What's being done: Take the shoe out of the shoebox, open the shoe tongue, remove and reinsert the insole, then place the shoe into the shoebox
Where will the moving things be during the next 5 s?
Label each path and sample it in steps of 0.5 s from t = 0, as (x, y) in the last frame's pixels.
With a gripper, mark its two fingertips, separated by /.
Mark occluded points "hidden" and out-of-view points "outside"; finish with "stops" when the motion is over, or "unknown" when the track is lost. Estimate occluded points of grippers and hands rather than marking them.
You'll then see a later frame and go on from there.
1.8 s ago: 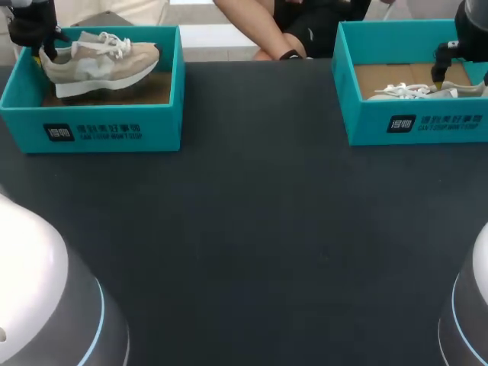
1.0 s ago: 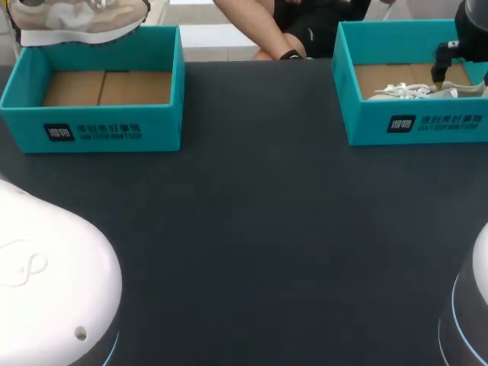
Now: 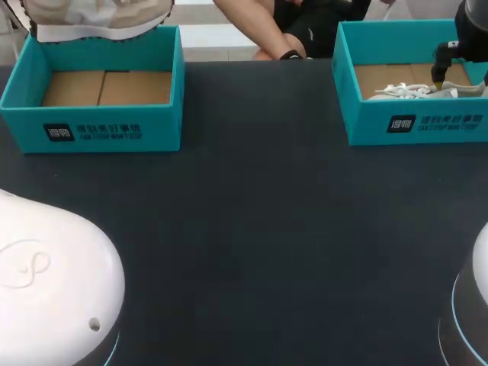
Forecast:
beige and white sneaker: (98, 11) (142, 30) (172, 48) (172, 49) (178, 52) (199, 59) (216, 65) (229, 84) (254, 126) (279, 168) (292, 203)
robot's left gripper: (26, 4)/(21, 1) (70, 28)/(64, 26) (98, 45)/(91, 43) (96, 47)/(90, 44) (96, 47)/(90, 45) (126, 61)/(119, 59) (139, 70)/(133, 68) (145, 73)/(138, 71) (199, 118)/(193, 116) (215, 161)/(209, 159) (214, 203)/(209, 201)

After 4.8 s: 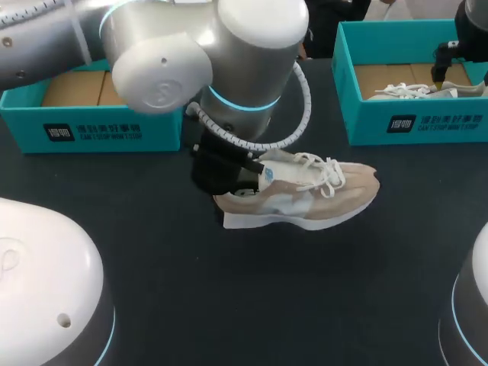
beige and white sneaker: (294, 193) (290, 219) (287, 235) stops
robot's left gripper: (216, 187)/(210, 185) (219, 222)/(214, 220) (217, 232)/(212, 230) (234, 234)/(209, 225) (251, 206)/(207, 202) (237, 186)/(192, 192) (229, 176)/(185, 192) (212, 179)/(174, 209) (202, 172)/(174, 211) (187, 199)/(168, 238) (169, 213)/(162, 253)

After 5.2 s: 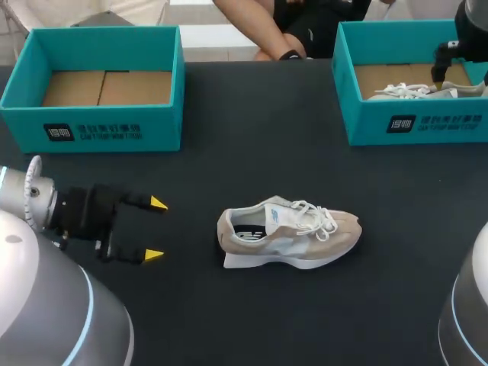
robot's left gripper: (165, 216)/(162, 255) (159, 224)/(158, 264) (157, 231)/(154, 269) (152, 224)/(149, 261) (152, 225)/(148, 262) (167, 221)/(166, 257) (203, 223)/(202, 257) (225, 225)/(227, 259) (234, 225)/(237, 259) (233, 226)/(238, 260) (235, 225)/(242, 260)

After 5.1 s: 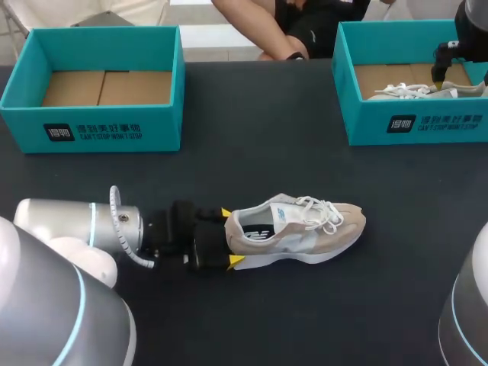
beige and white sneaker: (294, 231) (294, 231) (292, 231) (285, 233) (280, 235) (276, 236) stops
robot's left gripper: (236, 225)/(243, 260) (244, 222)/(250, 257) (249, 226)/(254, 256) (241, 227)/(243, 257) (232, 231)/(234, 260) stops
robot's right gripper: (438, 90)/(481, 87) (438, 90)/(481, 87) (438, 90)/(481, 87) (438, 90)/(481, 87) (438, 90)/(481, 87) (438, 90)/(481, 87) (435, 91)/(479, 91) (393, 103)/(439, 107) (361, 138)/(408, 148) (364, 142)/(410, 153) (349, 150)/(396, 160)

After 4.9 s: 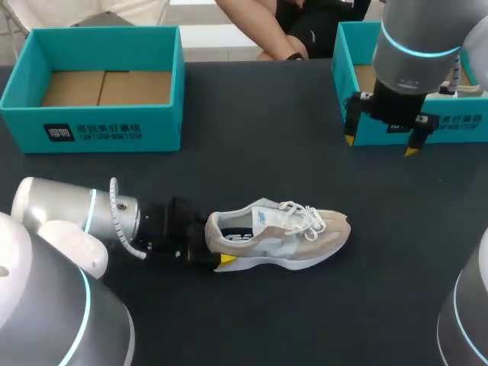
robot's right gripper: (355, 144)/(402, 154) (328, 158)/(375, 172) (301, 188)/(348, 196) (282, 200)/(328, 207) (269, 210)/(315, 215) (251, 215)/(296, 216) (242, 220)/(285, 218) (247, 228)/(288, 222) (253, 232)/(293, 223) (278, 218)/(291, 213) (283, 208)/(284, 207)

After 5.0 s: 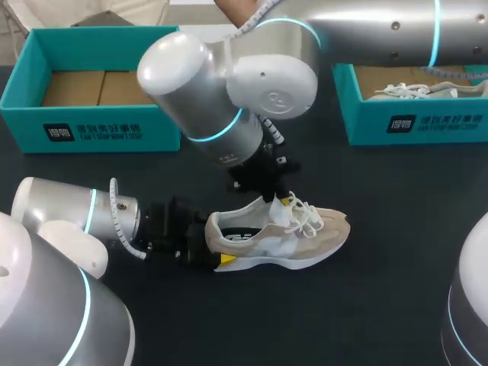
robot's right gripper: (283, 208)/(284, 207) (321, 200)/(323, 200) (336, 214)/(339, 215) (331, 210)/(361, 218) (317, 180)/(358, 191) (304, 156)/(329, 154) (295, 153)/(295, 153) (289, 162)/(289, 162) (268, 180)/(268, 180) (251, 214)/(251, 214) (246, 215)/(246, 215)

